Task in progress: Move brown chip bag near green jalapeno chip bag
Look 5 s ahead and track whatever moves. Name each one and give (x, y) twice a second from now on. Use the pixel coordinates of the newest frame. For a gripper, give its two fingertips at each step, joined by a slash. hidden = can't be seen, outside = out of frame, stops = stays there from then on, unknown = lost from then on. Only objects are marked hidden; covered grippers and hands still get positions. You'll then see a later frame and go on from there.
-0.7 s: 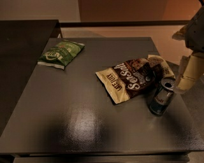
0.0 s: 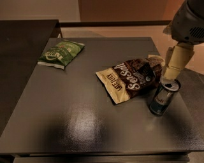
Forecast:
brown chip bag: (135, 78) (135, 78) (135, 78) (135, 78) (135, 78) (135, 78) (135, 78) (134, 77) (131, 74) (124, 72) (110, 69)
robot gripper: (166, 81)/(164, 32) (160, 78)/(162, 34) (153, 75)/(159, 36) (149, 73)/(157, 39) (149, 75)/(156, 43) (149, 78)/(155, 49) (148, 78)/(153, 58) (147, 75)/(150, 65) (144, 69)/(145, 65) (136, 63)/(138, 61) (122, 59)/(124, 56)

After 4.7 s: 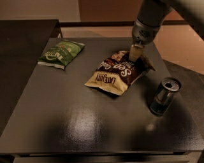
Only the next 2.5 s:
brown chip bag: (119, 71) (105, 68) (91, 66) (79, 62) (76, 62) (76, 62)
robot gripper: (132, 62)/(133, 59) (117, 57)/(119, 54) (103, 53)/(104, 50) (91, 48)/(92, 45) (85, 46)/(87, 41) (81, 46)/(84, 39)

